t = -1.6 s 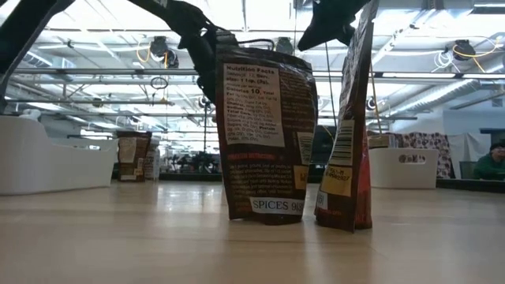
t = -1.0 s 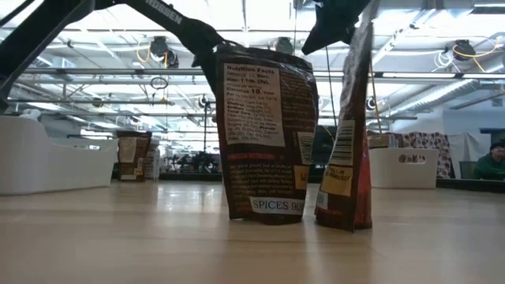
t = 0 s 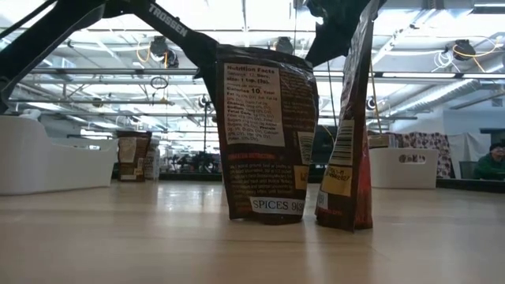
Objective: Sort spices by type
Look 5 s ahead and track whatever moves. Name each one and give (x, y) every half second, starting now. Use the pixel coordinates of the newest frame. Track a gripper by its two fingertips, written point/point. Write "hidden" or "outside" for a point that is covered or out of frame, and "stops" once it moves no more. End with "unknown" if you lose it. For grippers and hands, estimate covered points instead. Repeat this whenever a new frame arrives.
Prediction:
robot's left gripper: (243, 148)/(244, 149) (233, 170)/(232, 176) (232, 174)/(231, 182) (229, 177)/(228, 179) (230, 171)/(230, 171) (237, 161)/(237, 164) (238, 159)/(238, 166) (232, 170)/(232, 177) (232, 179)/(230, 184) (232, 182)/(231, 184) (231, 189)/(231, 189)

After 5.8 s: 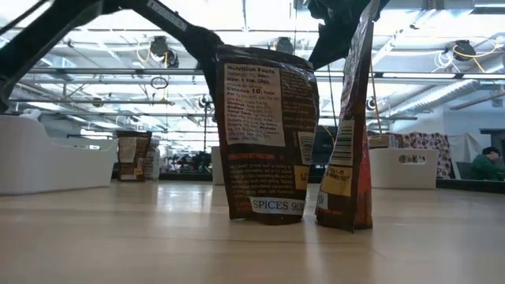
red and brown spice pouch: hidden hidden hidden hidden hidden hidden hidden hidden (275, 34) (273, 9) (275, 4)
robot's left gripper: (240, 142)/(240, 142) (231, 86)/(231, 86) (236, 77)/(236, 77) (238, 72)/(238, 72) (242, 68)/(242, 68) (239, 66)/(239, 66) (240, 67)/(238, 65) (239, 67)/(230, 55) (228, 4)/outside (250, 10)/outside (260, 2)/outside
robot's right gripper: (306, 70)/(306, 70) (279, 22)/(279, 22) (268, 10)/(269, 14) (262, 26)/(265, 27) (259, 51)/(260, 49) (258, 70)/(258, 63) (257, 66)/(258, 65) (268, 63)/(269, 63) (286, 28)/(287, 30) outside/(281, 1) outside

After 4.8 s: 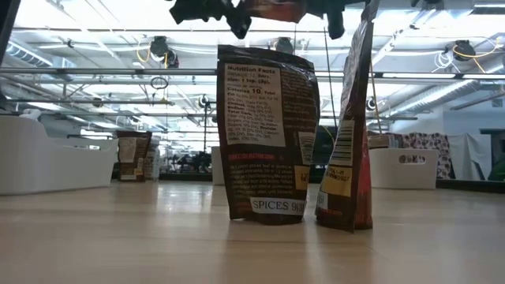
robot's left gripper: (258, 3)/outside (269, 8)/outside (276, 2)/outside outside outside (252, 27)/(252, 26) (231, 108)/(231, 108) (235, 145)/(235, 145) (231, 158)/(231, 158) (243, 114)/(243, 114) (234, 144)/(234, 143)
robot's right gripper: outside/(282, 1) outside outside outside outside outside/(316, 3) (314, 0)/(323, 18) (314, 12)/(324, 29) (310, 19)/(321, 36) (307, 14)/(316, 33) (305, 6)/(313, 27)

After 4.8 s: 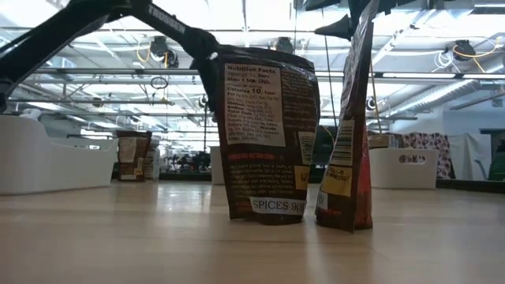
robot's left gripper: (234, 136)/(234, 136) (233, 151)/(233, 151) (234, 152)/(233, 152) (233, 152)/(233, 152) (229, 155)/(229, 154) (232, 153)/(231, 153) (235, 146)/(235, 147) (228, 125)/(229, 127) (231, 95)/(233, 89) (229, 74)/(229, 67) (247, 113)/(249, 110)
robot's right gripper: (306, 10)/(314, 30) (305, 2)/(312, 25) (305, 1)/(312, 24) outside/(311, 23) outside/(311, 23) (305, 1)/(312, 25) (305, 1)/(312, 25) (305, 1)/(311, 25) (305, 1)/(311, 25) (300, 14)/(308, 38) (292, 37)/(302, 59)

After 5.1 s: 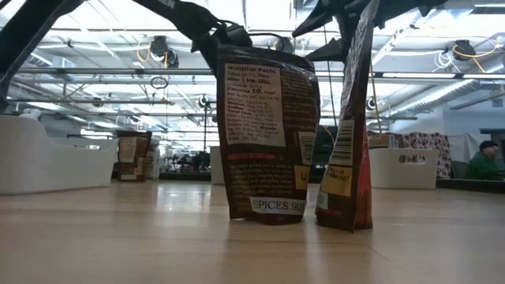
red and brown spice pouch: hidden hidden hidden hidden hidden (234, 14) (240, 9) (245, 5) (250, 6) (254, 7) (254, 15)
robot's left gripper: (251, 116)/(254, 115) (257, 153)/(261, 153) (258, 163)/(262, 165) (255, 168)/(257, 169) (257, 94)/(257, 94) outside outside outside outside outside outside
robot's right gripper: (293, 37)/(302, 59) (294, 41)/(304, 62) (297, 48)/(308, 68) (297, 48)/(307, 68) (296, 45)/(306, 66) (282, 4)/(289, 28) outside/(271, 18) outside/(273, 3) outside outside (269, 8)/(269, 8)

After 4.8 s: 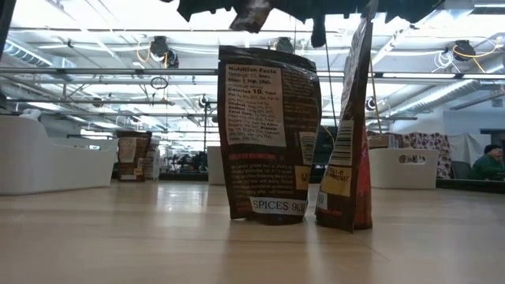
red and brown spice pouch: (254, 11) (255, 21) (256, 30) (245, 55) (231, 83) (241, 71) (251, 59) hidden hidden hidden hidden
robot's left gripper: outside (264, 10)/(263, 6) (265, 12)/(264, 12) (243, 63)/(243, 63) (244, 37)/(244, 37) (247, 46)/(247, 46) (254, 67)/(254, 67) (260, 70)/(260, 70) (249, 82)/(249, 82) (246, 109)/(246, 109) (249, 108)/(249, 108)
robot's right gripper: outside (268, 13)/(268, 13) (268, 16)/(268, 17) (293, 23)/(299, 36) (308, 15)/(313, 28) stops

